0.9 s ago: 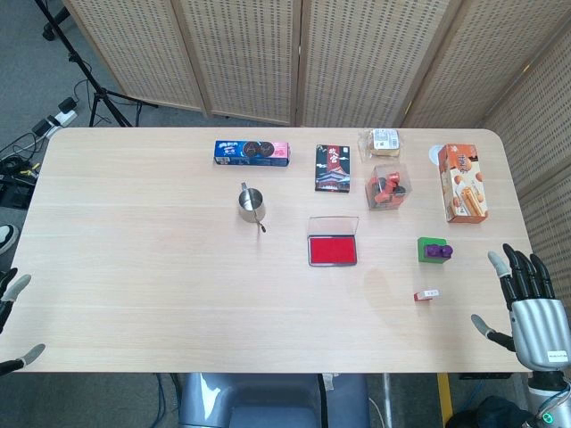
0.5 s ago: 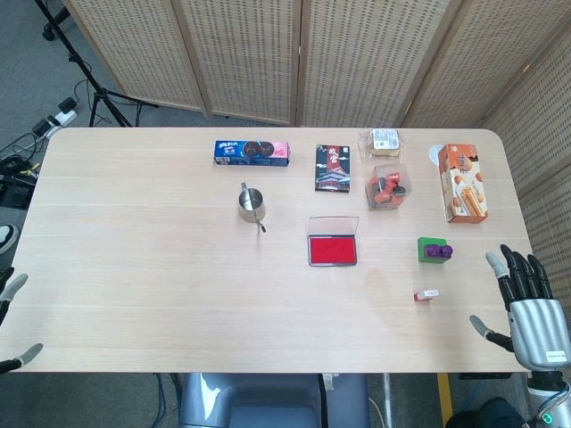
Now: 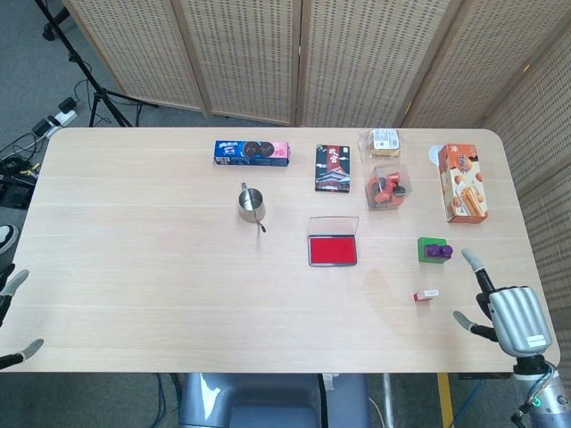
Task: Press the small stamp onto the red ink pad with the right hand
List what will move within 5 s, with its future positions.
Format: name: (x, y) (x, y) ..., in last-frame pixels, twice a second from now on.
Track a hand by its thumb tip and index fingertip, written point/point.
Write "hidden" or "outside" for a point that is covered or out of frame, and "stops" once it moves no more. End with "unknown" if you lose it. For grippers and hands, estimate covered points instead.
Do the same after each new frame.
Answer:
small white and red stamp: (426, 295) (426, 295) (426, 295) (426, 295) (426, 295) (426, 295) (424, 294) (396, 273) (367, 247) (344, 247) (336, 244)
left robot hand: (43, 340)/(28, 271) (46, 335)/(32, 267) (48, 336)/(35, 267) (50, 337)/(39, 268) (52, 337)/(40, 268) (51, 337)/(39, 268) (51, 337)/(39, 268) (49, 336)/(37, 268) (49, 334)/(37, 265) (49, 331)/(37, 263) (48, 329)/(36, 260)
right robot hand: (454, 312)/(463, 250) (433, 307)/(423, 276) (432, 303)/(423, 280) (432, 300)/(423, 282) (433, 300)/(427, 287) (433, 298)/(429, 289) (431, 297)/(427, 289) (404, 275)/(401, 267) (374, 249)/(371, 242) (347, 250)/(344, 243) (340, 246)/(338, 239)

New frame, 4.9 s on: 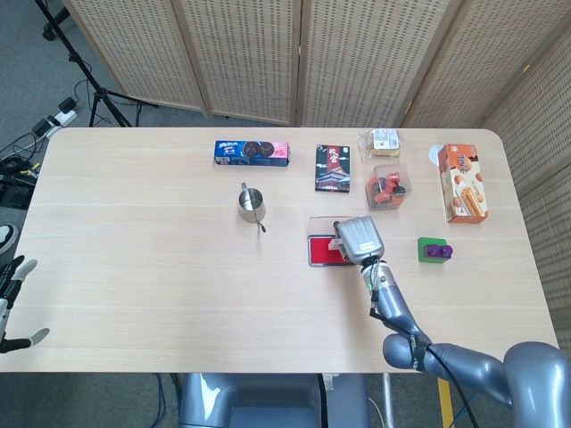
small white and red stamp: (336, 243) (335, 245) (334, 247) (334, 246) (335, 246) (340, 243) (356, 249) (378, 265) (382, 271) stops
left robot hand: (48, 329)/(36, 260) (49, 329)/(37, 260) (49, 329)/(37, 260) (48, 330)/(35, 261) (46, 330)/(33, 261) (49, 331)/(37, 262) (52, 332)/(41, 264) (56, 333)/(47, 265) stops
right robot hand: (340, 246)/(338, 239) (338, 248)/(336, 241) (336, 250)/(335, 243) (337, 249)/(336, 242) (337, 249)/(336, 242) (343, 246)/(342, 239) (360, 252)/(358, 245) (383, 267)/(382, 259) (388, 272)/(386, 265) stops

